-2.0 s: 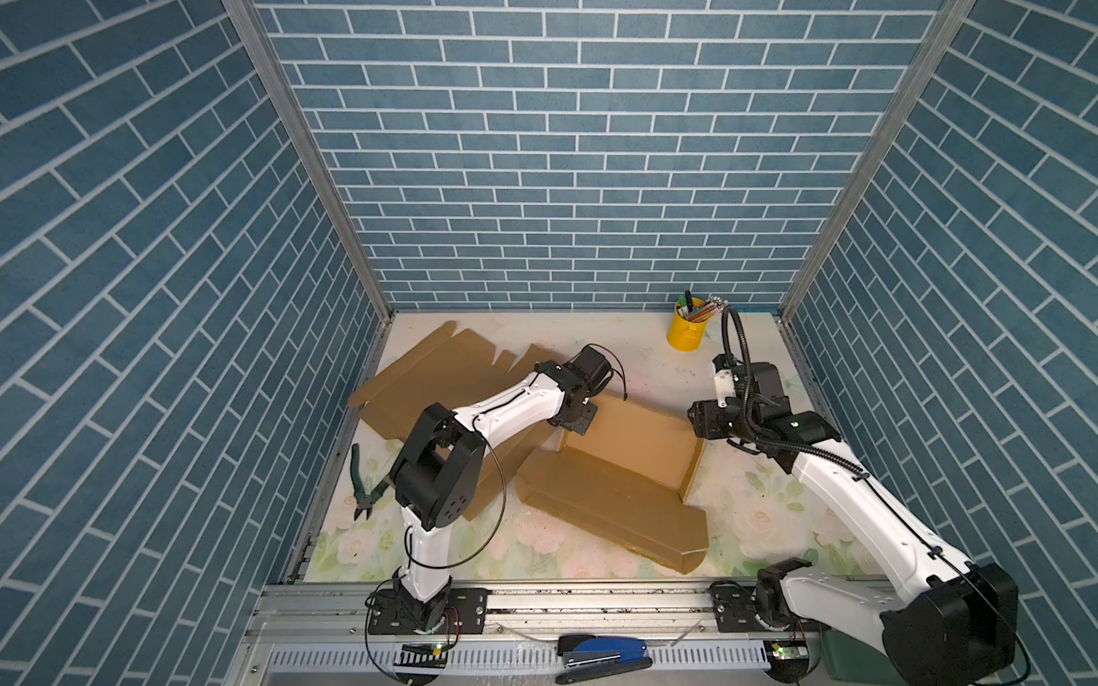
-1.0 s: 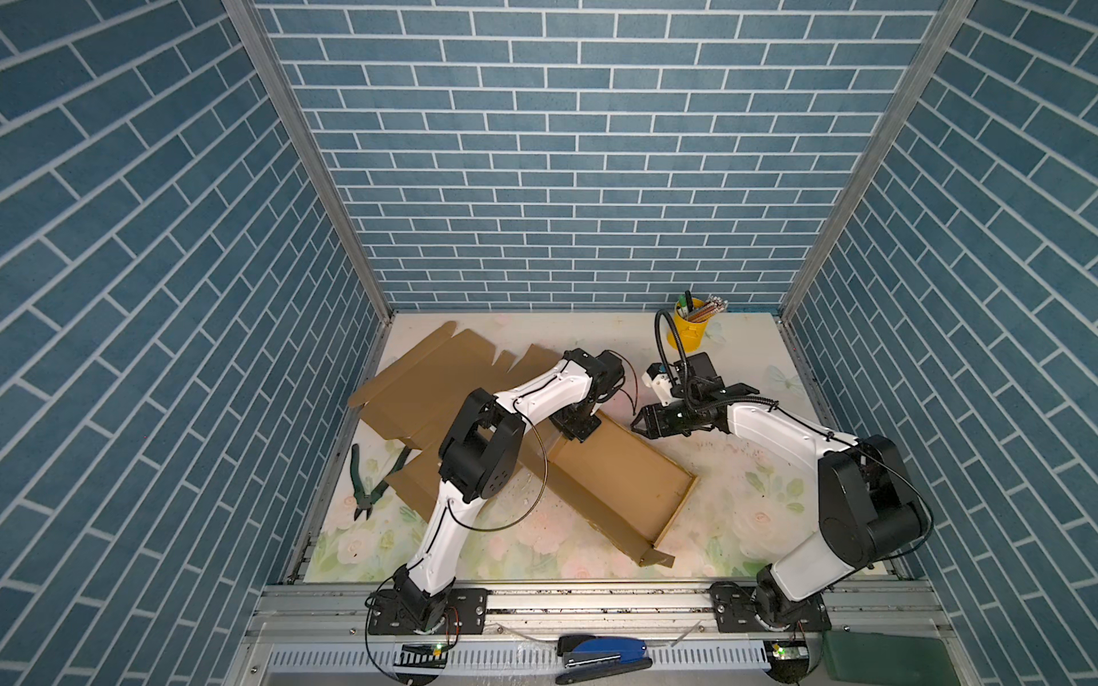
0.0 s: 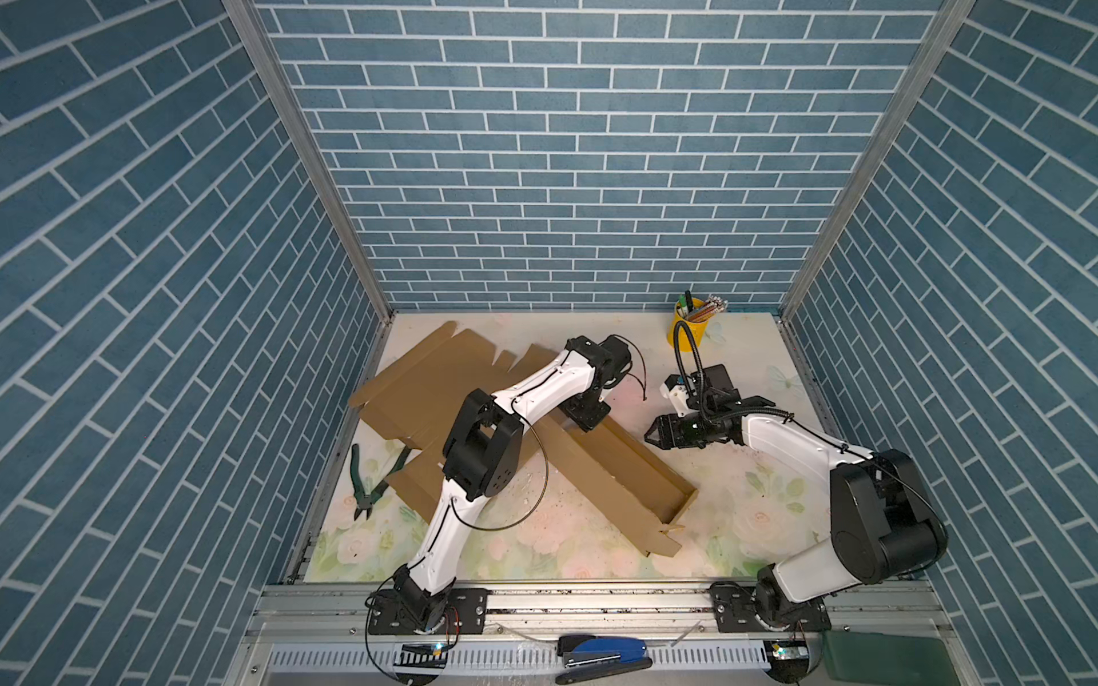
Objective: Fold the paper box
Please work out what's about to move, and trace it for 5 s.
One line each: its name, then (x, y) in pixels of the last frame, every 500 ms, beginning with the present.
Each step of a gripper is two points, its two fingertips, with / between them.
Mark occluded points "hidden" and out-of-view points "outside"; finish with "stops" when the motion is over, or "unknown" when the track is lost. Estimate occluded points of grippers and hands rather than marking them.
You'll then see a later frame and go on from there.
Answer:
brown cardboard box: (618, 473) (620, 468) (633, 458) (676, 435) (653, 417) (625, 391) (628, 390) (629, 387) (638, 381) stops
robot's left gripper: (571, 415)/(584, 428) (546, 368)/(564, 377) (533, 362)/(553, 369) (529, 360)/(549, 366) (526, 366)/(546, 372) (506, 377)/(526, 380) (485, 422)/(506, 423) (479, 406)/(509, 408) (492, 396)/(520, 398) (528, 345)/(549, 353) (552, 334)/(567, 345)
robot's right gripper: (645, 438)/(666, 437) (633, 457)/(647, 454) (657, 441)/(663, 441) (713, 446)/(720, 451) (685, 448)/(694, 458) (640, 440)/(650, 449) (691, 415)/(713, 419) (690, 421)/(702, 422) (695, 436)/(706, 439) (736, 382)/(758, 389) (721, 350)/(743, 349)

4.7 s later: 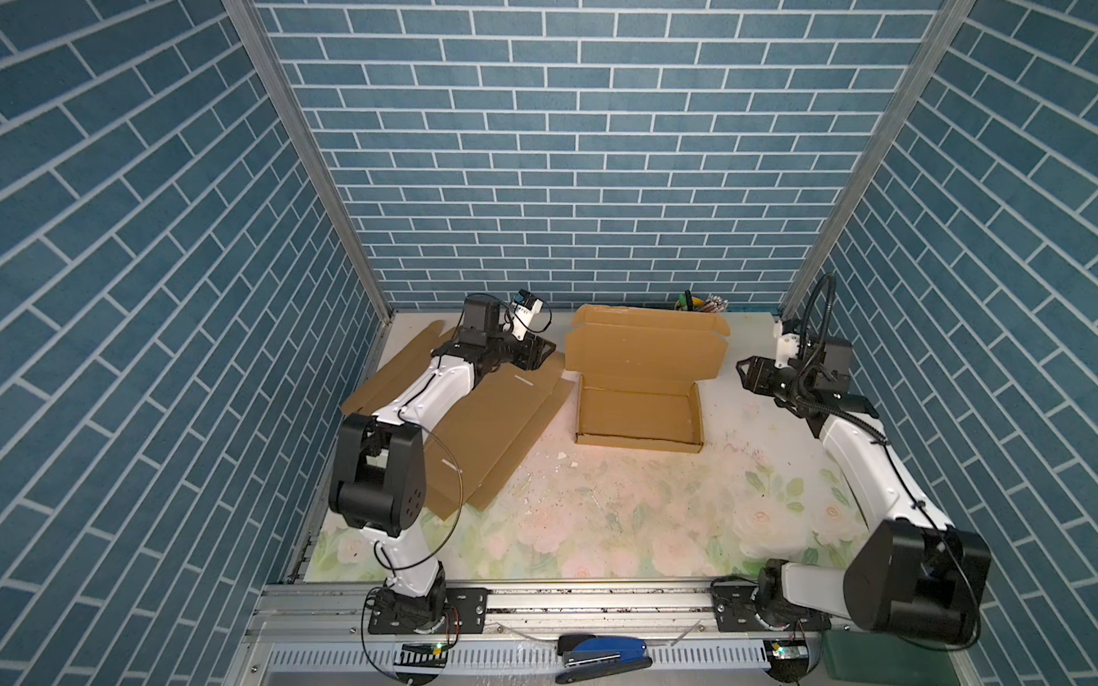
brown cardboard box: (643, 377) (643, 377) (641, 377) (637, 378) (631, 380) (626, 385) (626, 390) stops
robot's left gripper: (536, 337)/(554, 347) (559, 339)/(574, 350) (571, 347)/(577, 351) (572, 348)/(572, 349) (567, 352)/(567, 352) (567, 357)/(568, 357) (568, 365)/(568, 365) (567, 370)/(568, 370) stops
robot's right gripper: (738, 365)/(761, 369) (713, 346)/(732, 344) (708, 351)/(718, 348) (704, 352)/(707, 351) (693, 358)/(694, 358) (688, 364)/(689, 364) (687, 371)/(688, 371) (686, 376)/(686, 376) (685, 376)/(685, 376) (685, 380)/(686, 380) (687, 385)/(687, 385)

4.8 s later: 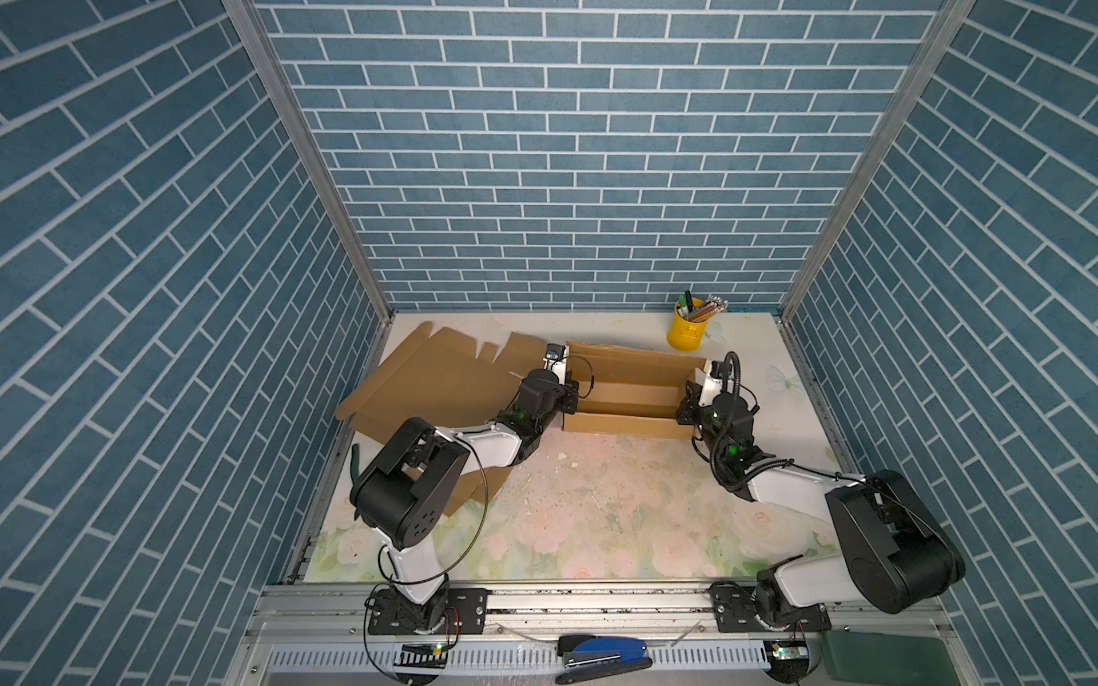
brown cardboard box: (631, 391) (631, 398) (636, 410) (638, 416) (637, 419) (637, 421) (638, 427) stops
robot's left gripper: (572, 375)/(572, 375) (571, 377)/(572, 377) (574, 392)/(574, 392) (575, 394)/(575, 394) (574, 397)/(574, 397) (573, 398)/(574, 398) (566, 409)/(568, 410) (544, 403)/(550, 406) (514, 367)/(533, 371) (557, 386)/(576, 391) (557, 414)/(577, 419)
robot's right gripper: (686, 384)/(686, 384) (687, 385)/(687, 385) (665, 415)/(681, 412) (675, 420)/(693, 411) (652, 386)/(671, 366) (634, 393)/(642, 380) (636, 408)/(636, 407) (638, 414)/(638, 414) (627, 435)/(627, 434) (622, 459)/(626, 442) (640, 433)/(655, 417)

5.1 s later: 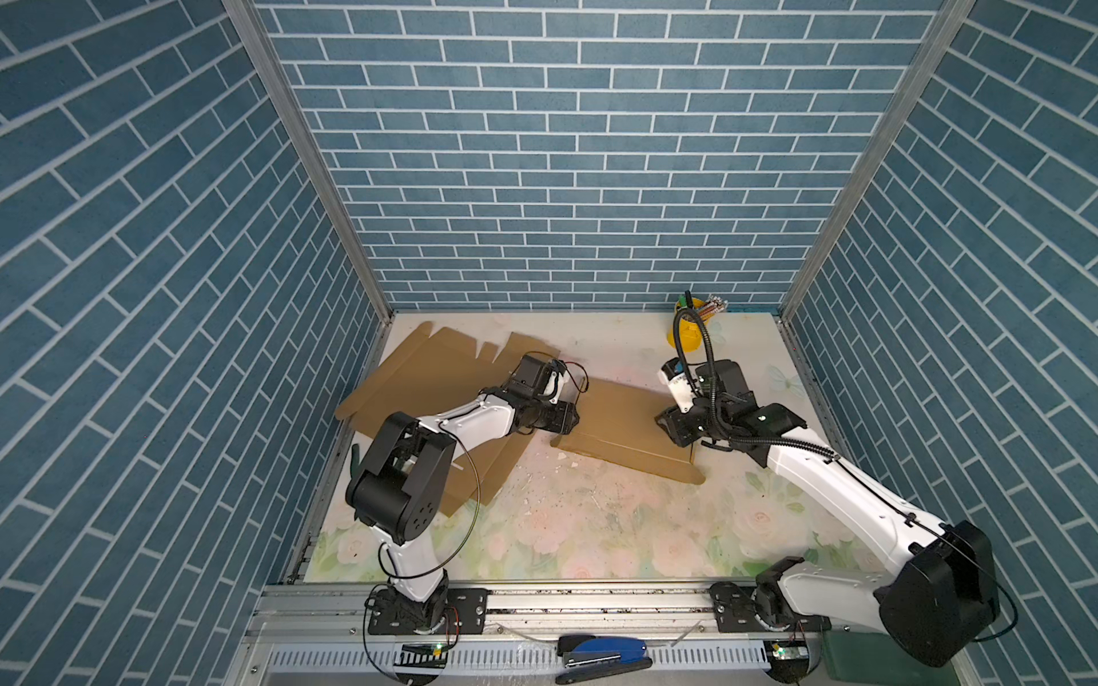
robot's left gripper: (558, 416)/(577, 420) (562, 417)/(579, 420) (566, 420)/(578, 421) (561, 402)/(580, 401) (573, 403)/(583, 402) (572, 400)/(576, 399) (572, 400)/(576, 399) (553, 393)/(566, 390) (592, 404)/(606, 436) (602, 417)/(603, 453) (603, 414)/(601, 439)
robot's right gripper: (656, 420)/(671, 412) (684, 446)/(706, 453) (677, 439)/(694, 445) (690, 429)/(712, 446) (683, 427)/(704, 449) (680, 429)/(700, 453) (670, 424)/(683, 446) (671, 412)/(676, 427) stops

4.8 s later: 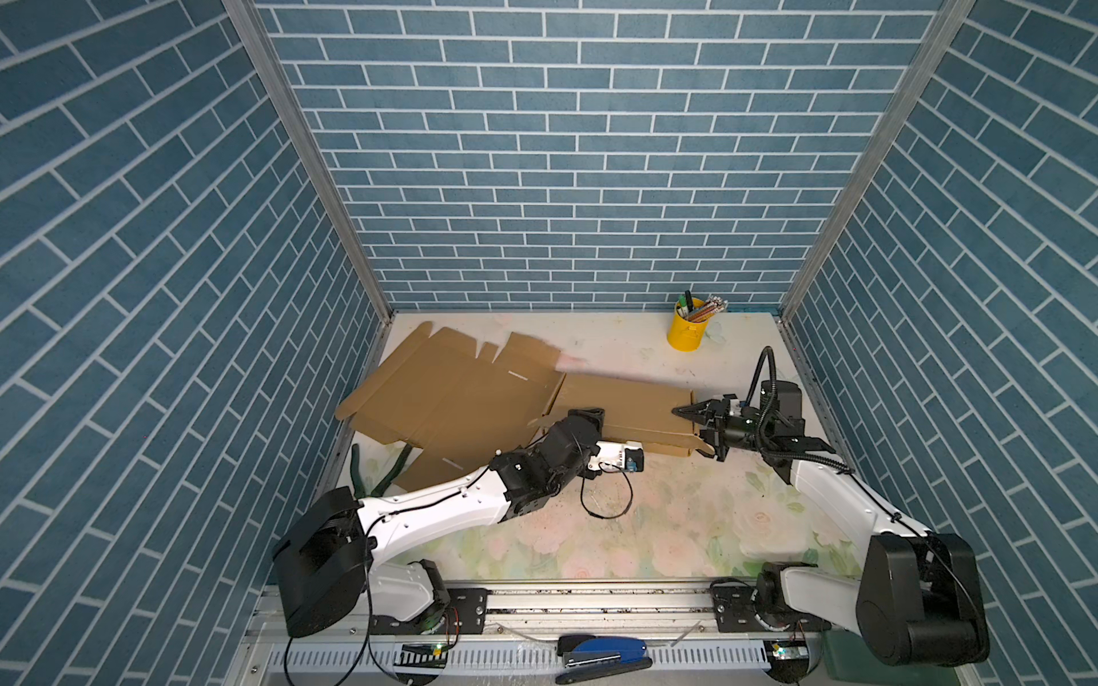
brown cardboard box: (623, 413) (622, 414) (618, 416) (610, 425) (602, 446) stops
robot's left gripper: (602, 411)/(601, 443) (602, 414)/(600, 436) (599, 415)/(597, 434) (587, 418)/(587, 439) (583, 443)/(583, 466) (583, 436)/(585, 458) stops
robot's right gripper: (673, 412)/(674, 432) (671, 412)/(672, 433) (673, 405)/(672, 436) (693, 403)/(693, 434) (711, 413)/(727, 423) (679, 436)/(700, 438) (664, 430)/(681, 431) (664, 430)/(680, 430) (684, 427)/(704, 423) (678, 426)/(682, 424) (673, 423)/(673, 423)

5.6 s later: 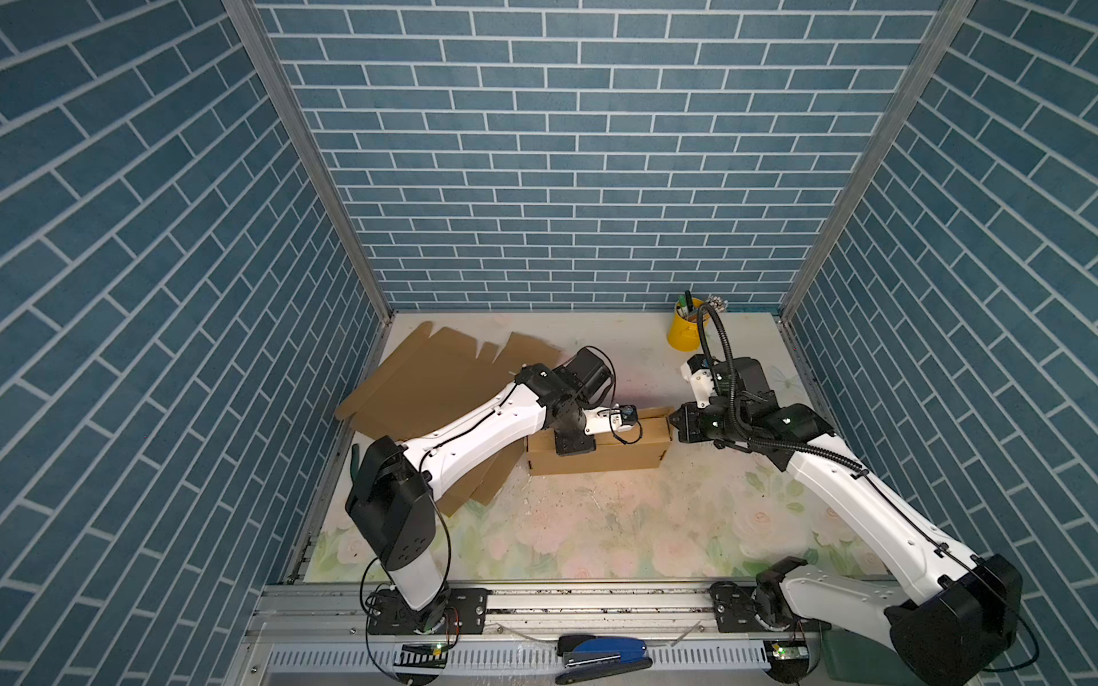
robot's left gripper: (584, 430)/(586, 451) (583, 430)/(586, 451) (583, 429)/(586, 450) (583, 427)/(586, 449) (579, 418)/(583, 447) (567, 384)/(580, 419) (505, 417)/(527, 432) (508, 439)/(526, 448) (513, 437)/(524, 443) (520, 438)/(522, 439) (527, 435)/(528, 435)

